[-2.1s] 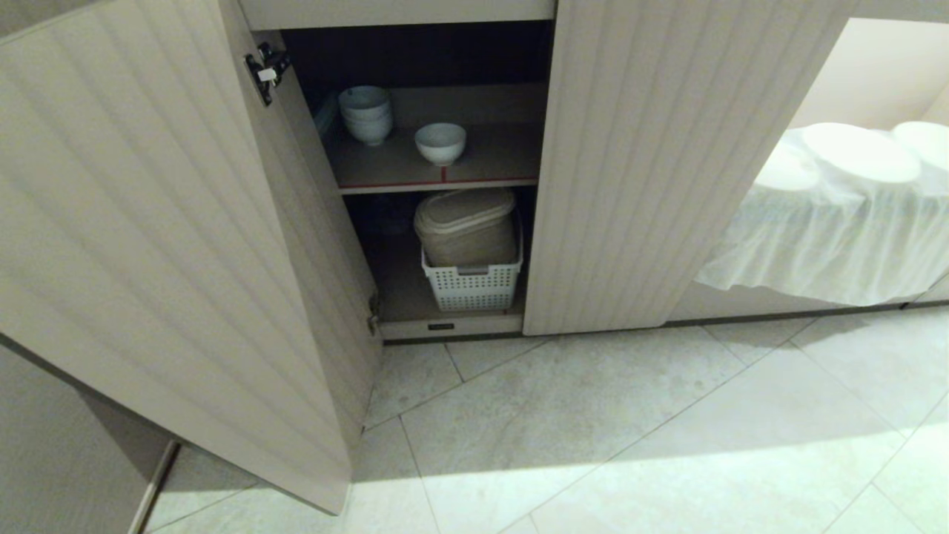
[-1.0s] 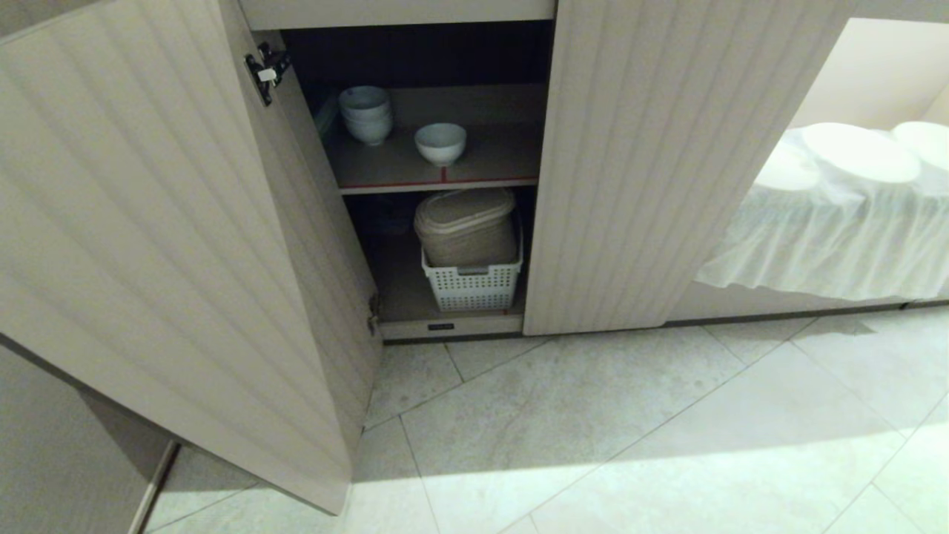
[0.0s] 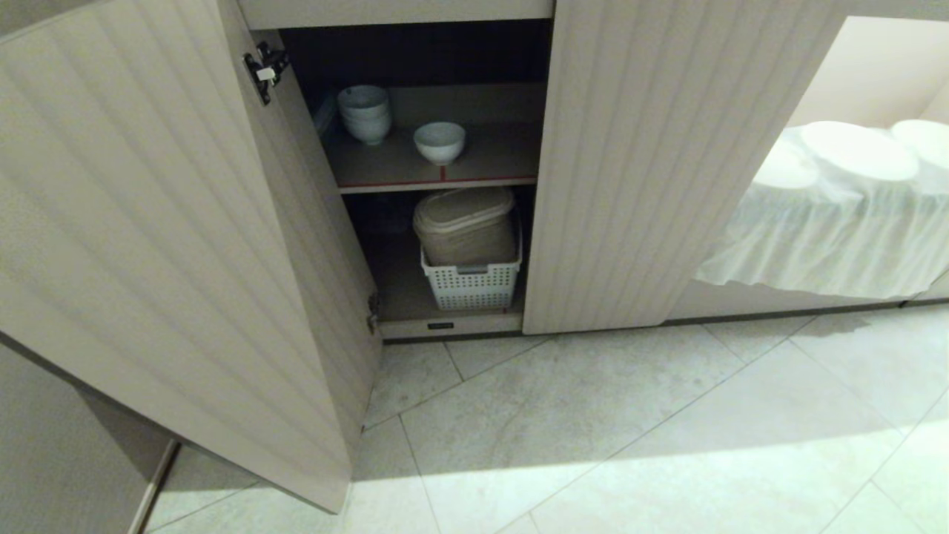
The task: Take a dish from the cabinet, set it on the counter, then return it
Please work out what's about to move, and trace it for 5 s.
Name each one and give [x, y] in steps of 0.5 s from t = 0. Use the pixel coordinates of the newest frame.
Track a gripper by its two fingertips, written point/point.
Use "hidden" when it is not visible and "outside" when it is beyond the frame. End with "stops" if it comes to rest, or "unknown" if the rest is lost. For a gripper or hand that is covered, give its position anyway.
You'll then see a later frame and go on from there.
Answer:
white bowl: [439, 142] [409, 144] [376, 144] [358, 144] [341, 144] [335, 147] [332, 152] [321, 172] [304, 203] [286, 234] [265, 268]

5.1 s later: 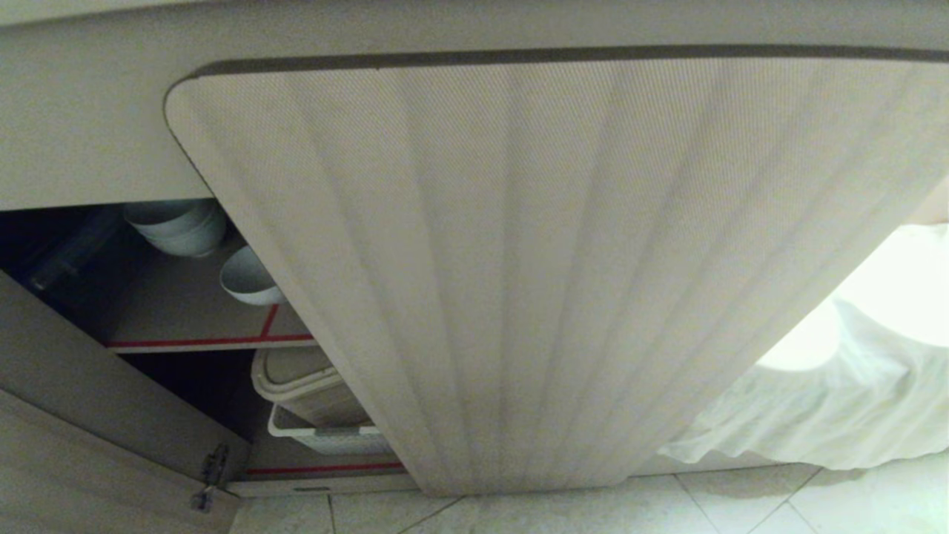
robot's left gripper: outside outside outside outside [19, 531]/[21, 530] [61, 497]/[63, 496] [104, 446]/[105, 443] [151, 447]/[153, 445] [173, 413]/[174, 411] [181, 400]/[182, 397] [162, 389]/[162, 387]

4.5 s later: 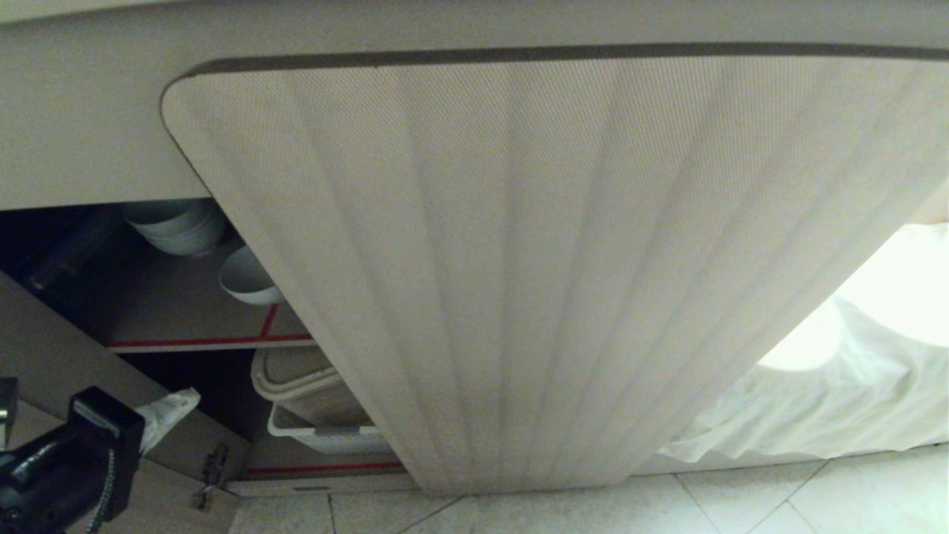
robot's left gripper: [181, 400]/[182, 397] [161, 388]/[161, 386] [173, 360]/[174, 358] [197, 343]/[198, 341] [201, 339]/[202, 337] [202, 337]/[202, 336] [198, 338]/[198, 336] [195, 329]/[196, 327] [204, 322]/[204, 321] [217, 319]/[217, 317] [218, 321]/[218, 319]

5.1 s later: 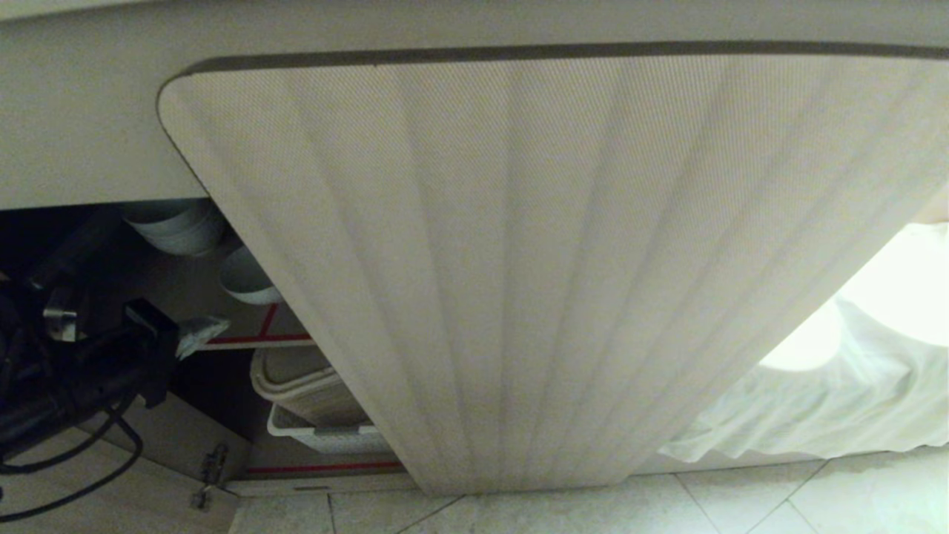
robot's left gripper: [217, 321]/[218, 319] [219, 323]/[219, 321] [229, 323]/[229, 321] [235, 316]/[236, 314] [233, 310]/[233, 308] [219, 310]/[219, 308] [216, 310]/[216, 308] [207, 329]/[221, 291] [202, 344]/[223, 287] [205, 350]/[229, 288] [208, 352]/[239, 293]

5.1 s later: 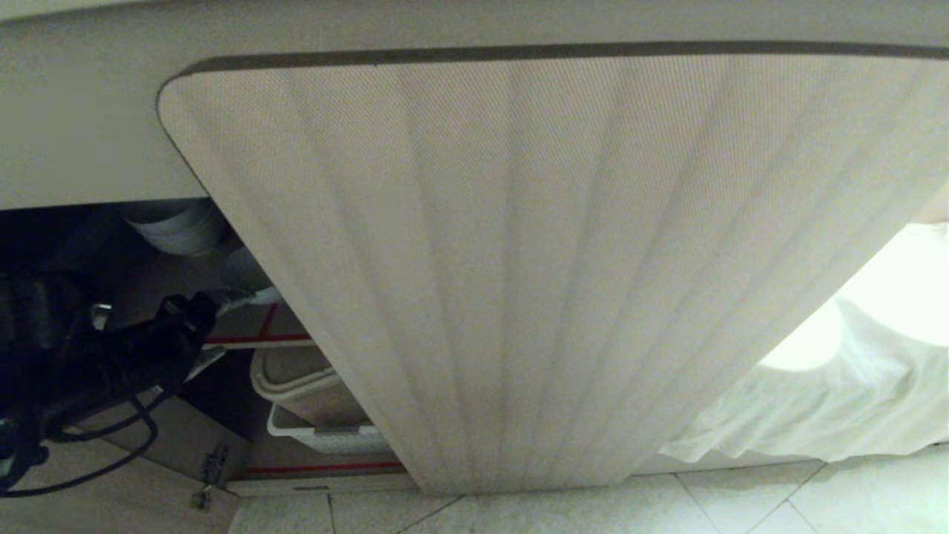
robot's left gripper: [212, 351]/[244, 292] [226, 333]/[260, 276] [223, 326]/[257, 268] [220, 321]/[255, 263] [220, 327]/[260, 271] [220, 323]/[260, 267] [225, 324]/[265, 269] [230, 319]/[270, 265] [233, 314]/[273, 261] [232, 313]/[273, 260] [240, 304]/[264, 272]

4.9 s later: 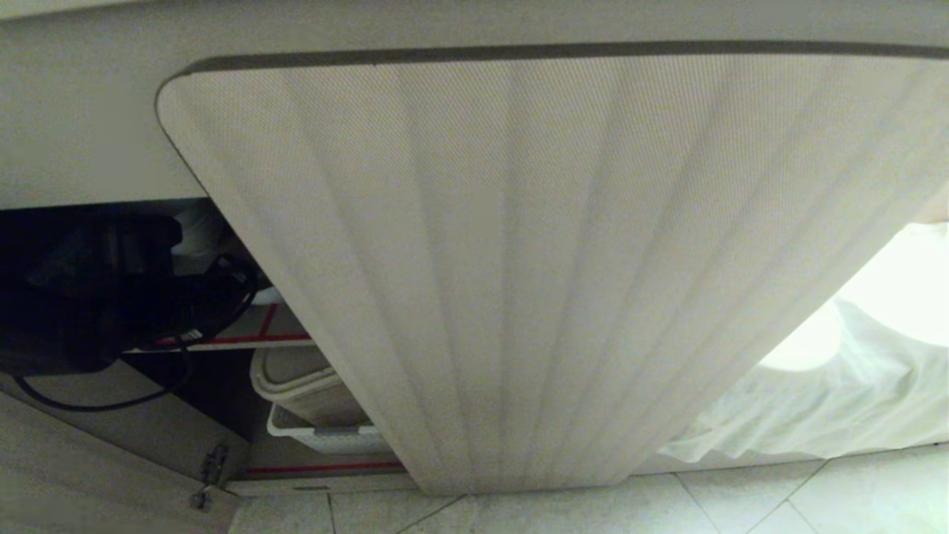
white bowl: [265, 271] [267, 267] [266, 270] [265, 279] [264, 291] [260, 295] [258, 324] [255, 355] [249, 387] [237, 438] [225, 505]
robot's left gripper: [238, 306]/[266, 270] [248, 287]/[250, 284] [245, 289]/[247, 286] [241, 304]/[243, 301] [241, 318]/[243, 315] [237, 322]/[240, 318] [234, 353]/[236, 350] [228, 377]/[231, 374] [219, 411]/[222, 407] [203, 451]/[206, 448] outside/[184, 533]

